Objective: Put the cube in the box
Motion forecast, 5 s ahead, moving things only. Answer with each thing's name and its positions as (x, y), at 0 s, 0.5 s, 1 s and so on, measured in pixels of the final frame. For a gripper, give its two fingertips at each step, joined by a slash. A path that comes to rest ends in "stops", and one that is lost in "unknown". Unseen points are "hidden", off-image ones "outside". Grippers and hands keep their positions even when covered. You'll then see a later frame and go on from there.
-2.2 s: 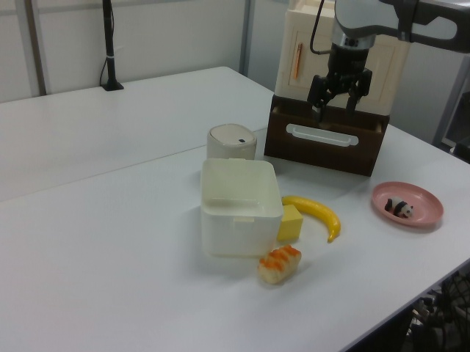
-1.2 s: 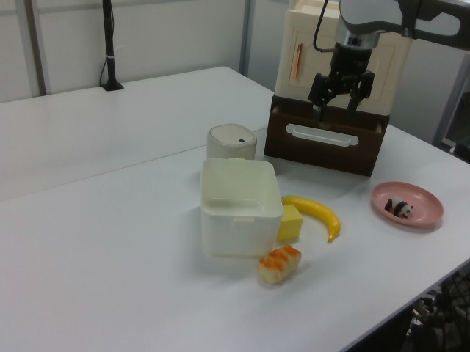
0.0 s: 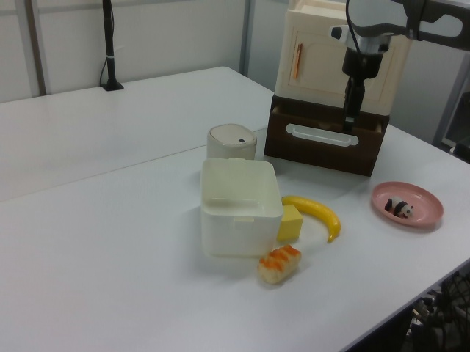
yellow cube: (289, 222) (289, 222) (289, 222) (289, 222) (289, 222) (289, 222) (288, 222) (288, 222) (287, 222) (288, 213) (299, 177)
gripper: (347, 115)/(346, 130) (324, 124)/(332, 142) (297, 149)/(308, 169) (292, 166)/(303, 186) (287, 183)/(299, 202) (287, 195)/(300, 214) (286, 202)/(300, 221) (288, 209)/(302, 226) (291, 214)/(299, 224) (290, 206)/(299, 216) (312, 167)/(319, 178)

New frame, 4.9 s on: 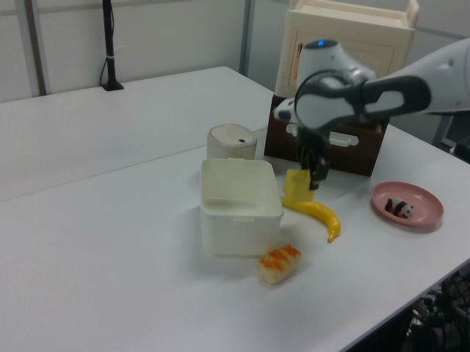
yellow cube: (299, 186) (301, 154) (261, 159) (246, 187) (251, 197) stops
gripper: (304, 179)/(312, 190) (311, 143)/(318, 155) (270, 149)/(277, 163) (255, 150)/(262, 170) (254, 146)/(262, 169) (281, 132)/(284, 155) (317, 130)/(298, 147) (343, 118)/(315, 126) (339, 108)/(309, 113) (336, 107)/(307, 111) (335, 108)/(305, 112)

